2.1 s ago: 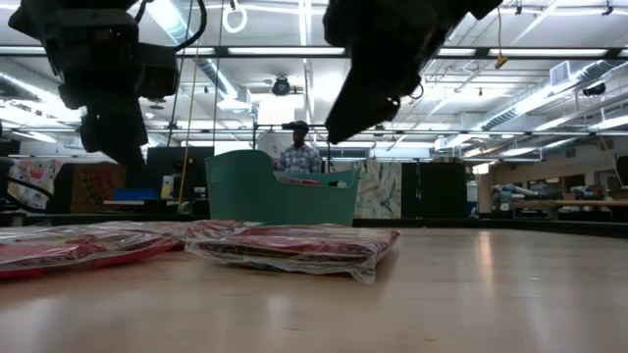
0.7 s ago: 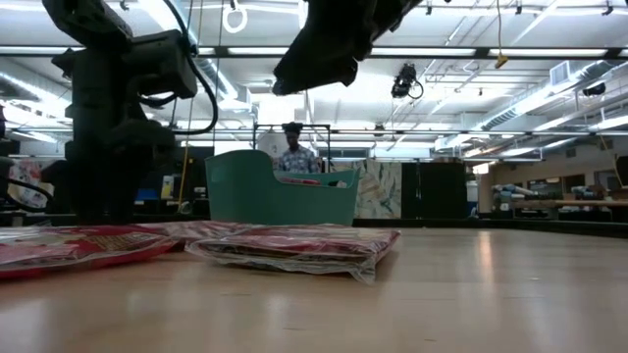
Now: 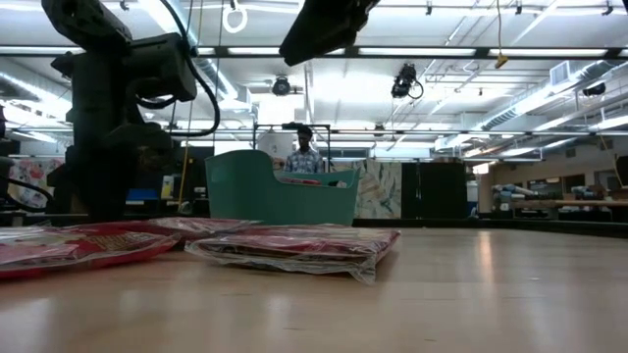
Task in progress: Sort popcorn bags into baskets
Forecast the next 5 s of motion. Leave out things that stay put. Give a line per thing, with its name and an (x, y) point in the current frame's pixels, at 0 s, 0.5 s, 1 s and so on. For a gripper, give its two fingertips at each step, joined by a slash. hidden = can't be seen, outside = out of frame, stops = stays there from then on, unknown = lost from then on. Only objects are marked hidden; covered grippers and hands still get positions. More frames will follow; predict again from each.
red popcorn bag: (168, 232) (157, 222) (193, 186) (228, 147) (255, 117) (272, 109) (291, 110) (309, 96) (303, 108) (297, 120) (292, 133)
red popcorn bag: (296, 250) (298, 250) (307, 250) (316, 250) stops
robot's left gripper: (111, 237)/(112, 237) (126, 199)/(126, 198) (181, 123)/(182, 123) (223, 70)/(223, 70) (241, 47)/(241, 47) (253, 41)/(253, 40) (241, 62)/(243, 42) (226, 57)/(231, 37) (247, 27)/(252, 4) (251, 18)/outside outside
robot's right gripper: (283, 55)/(289, 64) (285, 53)/(290, 61) (291, 48)/(298, 68) (270, 56)/(279, 86) (262, 78)/(263, 98) (264, 83)/(264, 89) (282, 89)/(282, 92) (299, 82)/(300, 84) (293, 77)/(295, 80) (287, 106)/(289, 109) (303, 126)/(305, 128)

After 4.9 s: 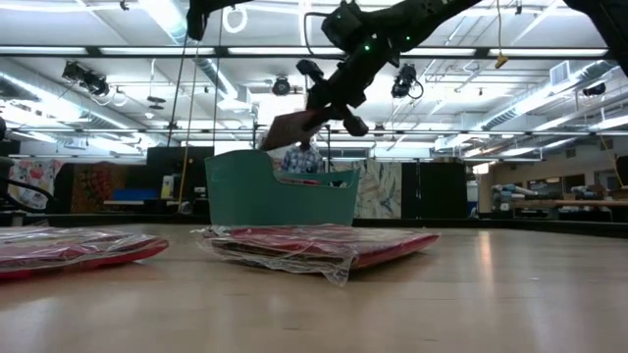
red popcorn bag: (292, 129) (291, 146) (290, 163) (291, 170) stops
robot's left gripper: outside outside outside outside outside outside (236, 13)/outside (184, 38)/outside (94, 79)/(100, 29) (59, 51)/(45, 5) (15, 144)/outside
robot's right gripper: (302, 126)/(304, 128) (296, 153)/(298, 156) (293, 162)/(296, 168) (292, 160)/(301, 173) (290, 140)/(301, 154) (290, 108)/(304, 122) (303, 77)/(315, 95) (335, 42)/(339, 67) (341, 17)/(342, 47) (348, 22)/(345, 49) (351, 28)/(348, 54)

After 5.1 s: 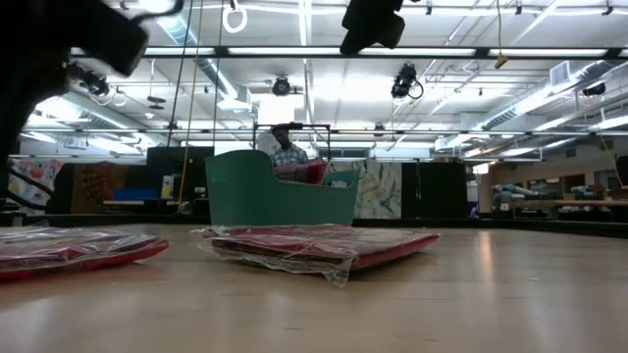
red popcorn bag with yellow label: (65, 251) (65, 251) (67, 252) (71, 253) (72, 253) (76, 252) (84, 250) (110, 241) (135, 231) (161, 222) (174, 213)
red popcorn bag: (318, 250) (318, 250) (318, 250) (318, 250) (318, 250) (318, 250) (320, 250) (324, 249) (328, 247) (333, 246) (334, 246)
robot's left gripper: outside outside outside outside outside outside (16, 224)/(16, 223) (59, 206)/(59, 206) (96, 189)/(96, 189) (143, 167)/(143, 167) (163, 155)/(164, 155)
robot's right gripper: (349, 29)/(346, 54) (349, 21)/(346, 48) (348, 18)/(345, 46) (341, 14)/(338, 42) (336, 22)/(334, 48) (335, 25)/(333, 49) (294, 34)/(295, 67) (256, 100)/(261, 131) (209, 120)/(219, 166) (195, 134)/(211, 188) (194, 143)/(201, 166)

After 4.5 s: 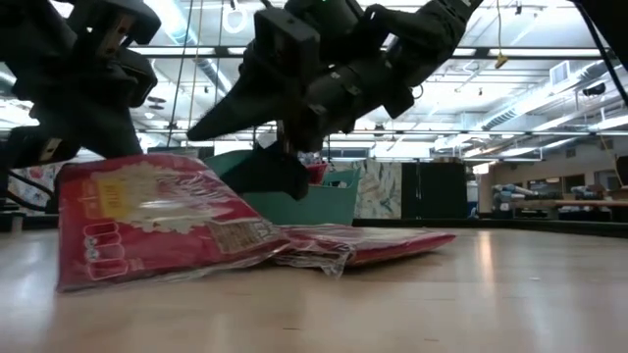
red popcorn bag with yellow label: (161, 222) (174, 213) (188, 204) (226, 169) (271, 126) (276, 137) (281, 149) (285, 159) (288, 168) stops
robot's left gripper: (143, 167)/(143, 167) (163, 155)/(164, 155) (158, 143)/(167, 129) (145, 98)/(159, 62) (178, 8)/outside outside outside outside outside outside outside
robot's right gripper: (195, 134)/(211, 188) (194, 143)/(201, 166) (200, 152)/(202, 160) (209, 110)/(211, 117) (271, 92)/(273, 97) (290, 96)/(293, 101) (300, 137)/(302, 141) (300, 151)/(302, 158) (290, 139)/(297, 155) (288, 119)/(297, 134) (294, 104)/(306, 118)

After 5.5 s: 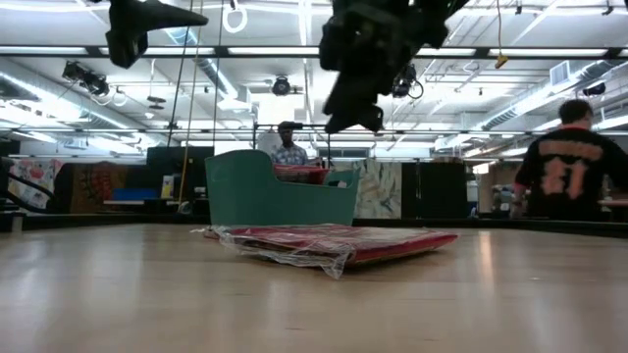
red popcorn bag: (335, 246) (335, 246) (335, 246) (335, 246) (328, 242) (315, 208) (309, 137) (307, 101) (288, 114) (286, 151) (285, 163)
robot's left gripper: (206, 19)/outside (206, 34)/outside (202, 47)/(206, 10) (201, 47)/(206, 10) (201, 43)/(205, 4) stops
robot's right gripper: (323, 111)/(326, 129) (405, 106)/(374, 117) (422, 197)/(376, 180) (445, 253)/(403, 228) (433, 257)/(417, 248) (394, 193)/(393, 193) (367, 124)/(367, 124) (349, 89)/(349, 88) (315, 100)/(315, 100) (303, 141)/(303, 141) (306, 144)/(305, 139)

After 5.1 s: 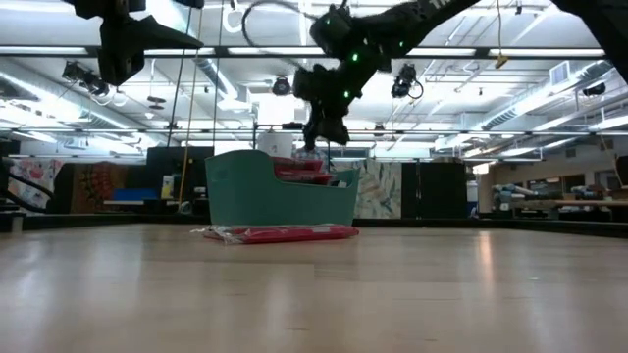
red popcorn bag: (282, 233) (282, 233) (282, 233) (282, 233) (282, 233) (282, 233) (285, 233) (288, 232) (295, 230) (298, 182) (298, 114)
robot's left gripper: (201, 44)/(205, 7) (194, 62)/(198, 27) (193, 63)/(198, 29) (193, 64)/(199, 29) (193, 64)/(200, 29) (192, 66)/(199, 31) (189, 69)/(196, 34) stops
robot's right gripper: (306, 140)/(306, 134) (295, 111)/(295, 108) (317, 131)/(315, 133) (324, 118)/(317, 126) (338, 192)/(329, 191) (315, 209)/(308, 205) (296, 200)/(295, 198) (308, 230)/(304, 227) (313, 228)/(313, 228) (315, 170)/(315, 170) (315, 105)/(315, 105)

